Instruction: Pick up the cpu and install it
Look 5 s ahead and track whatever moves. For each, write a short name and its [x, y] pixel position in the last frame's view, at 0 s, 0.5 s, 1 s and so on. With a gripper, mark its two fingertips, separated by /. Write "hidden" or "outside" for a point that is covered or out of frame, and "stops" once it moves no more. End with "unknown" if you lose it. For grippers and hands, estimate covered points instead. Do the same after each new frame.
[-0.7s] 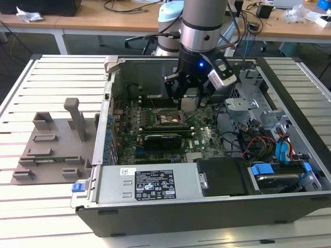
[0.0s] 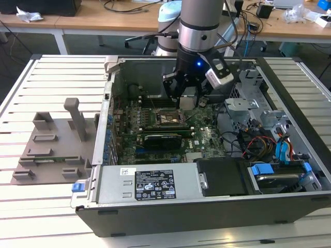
square silver CPU: [187, 103] [186, 103] [186, 102] [186, 102] [185, 102] [180, 102] [176, 103] [173, 104] stops
gripper: [194, 106]/[178, 108] [193, 106]/[178, 107] [193, 105]/[178, 107] [193, 105]/[177, 107] [192, 105]/[177, 106] [189, 105]/[174, 106] [181, 106]/[166, 108] stops

